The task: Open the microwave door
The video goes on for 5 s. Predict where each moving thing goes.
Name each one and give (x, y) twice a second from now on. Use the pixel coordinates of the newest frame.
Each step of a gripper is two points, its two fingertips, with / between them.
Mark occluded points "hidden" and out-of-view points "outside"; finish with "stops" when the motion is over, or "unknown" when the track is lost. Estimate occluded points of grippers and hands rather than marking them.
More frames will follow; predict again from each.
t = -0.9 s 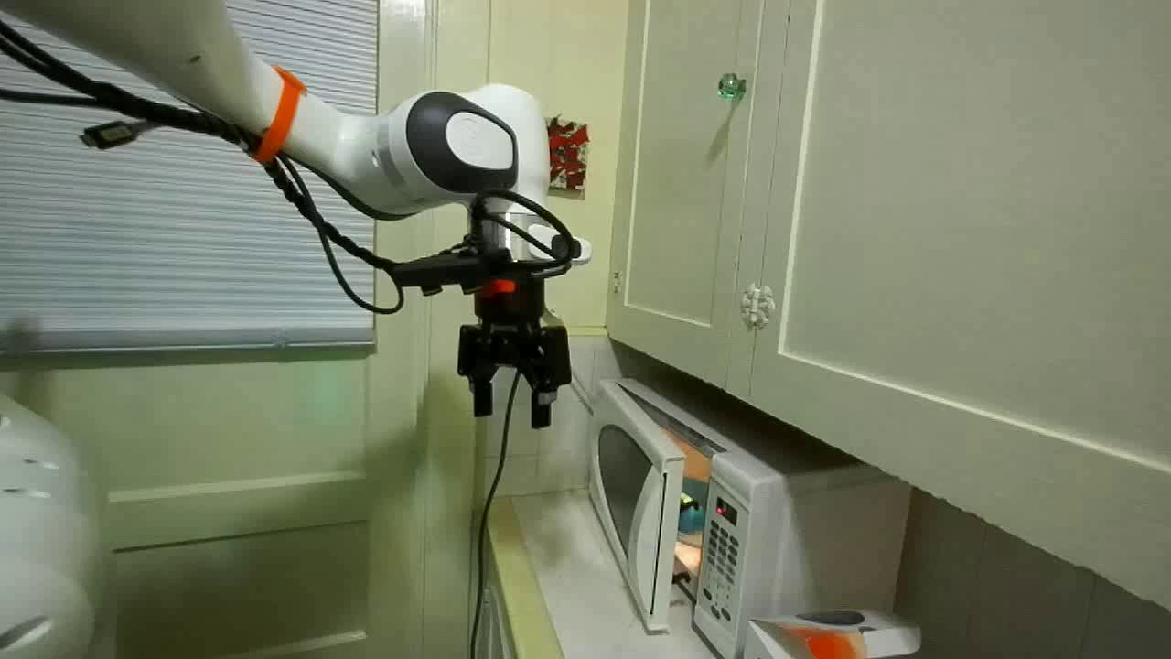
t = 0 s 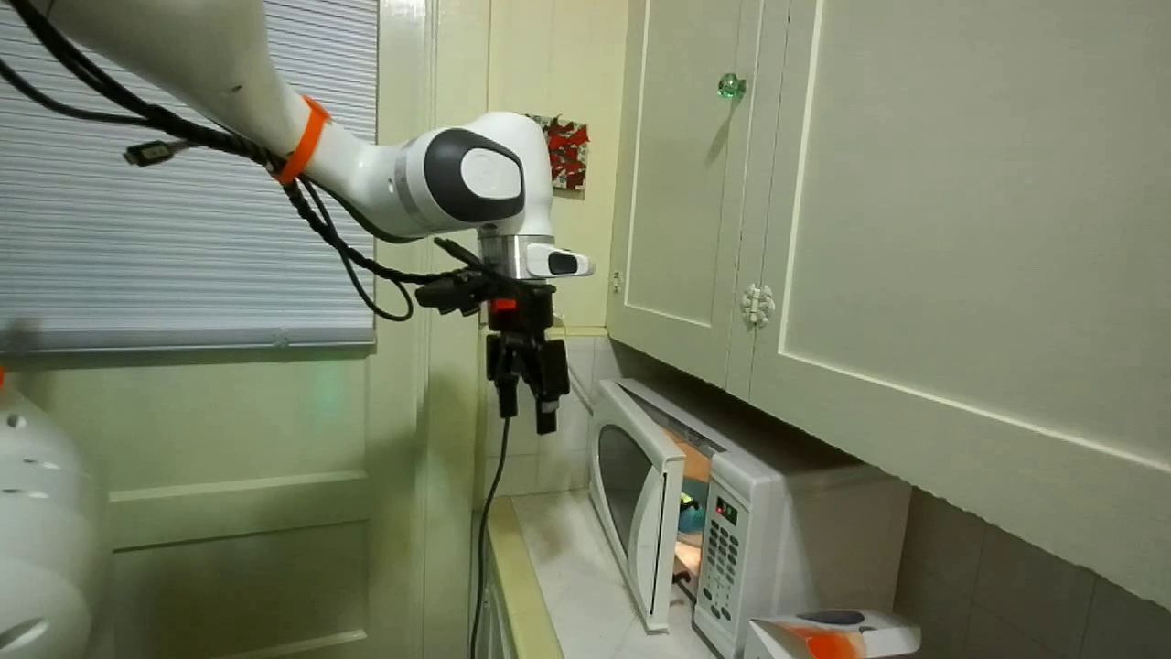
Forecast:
white microwave door: (633, 500) (633, 500) (633, 500) (633, 500) (633, 500) (626, 501) (603, 503) (581, 506) (566, 507) stops
gripper: (549, 434)/(513, 420) (600, 422)/(581, 401) (661, 409)/(652, 400) (671, 411)/(671, 411) (680, 427)/(680, 426) (680, 436)/(680, 436) (672, 450)/(672, 450) (622, 449)/(622, 449) (584, 428)/(584, 428) (585, 428)/(585, 428) (589, 437)/(589, 436)

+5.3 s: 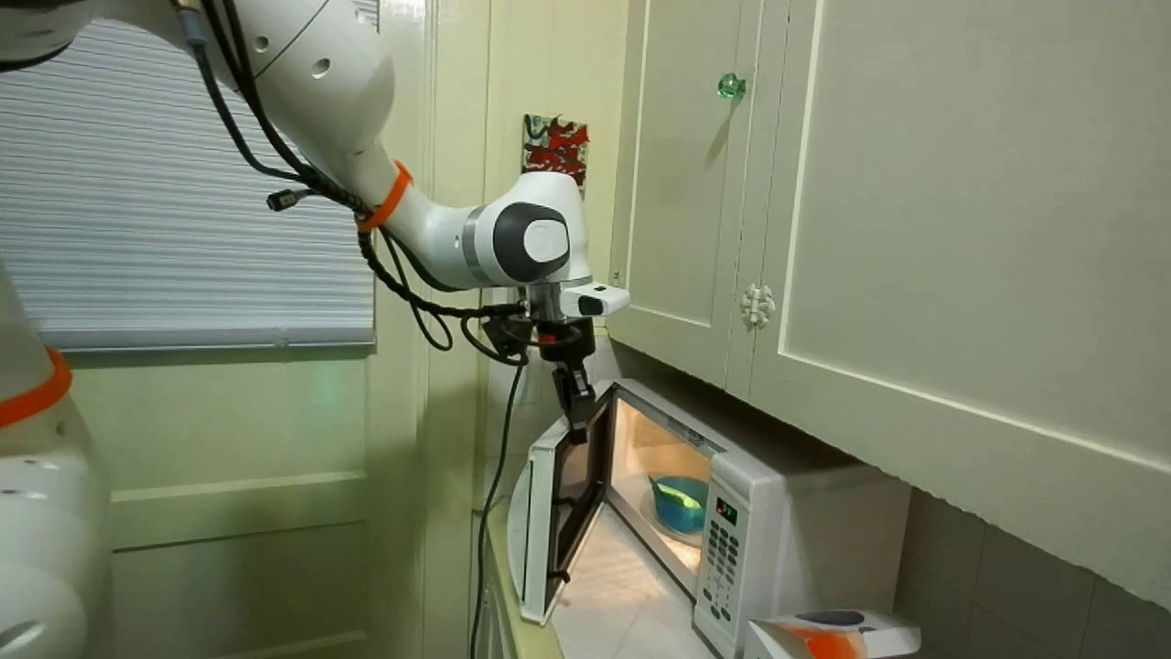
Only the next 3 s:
white microwave door: (556, 503) (538, 493) (520, 476) (508, 461) stops
gripper: (582, 444)/(582, 444) (552, 436)/(551, 436) (509, 424)/(509, 424) (460, 417)/(460, 417) (447, 409)/(447, 408) (450, 408)/(450, 407) (499, 446)/(499, 446)

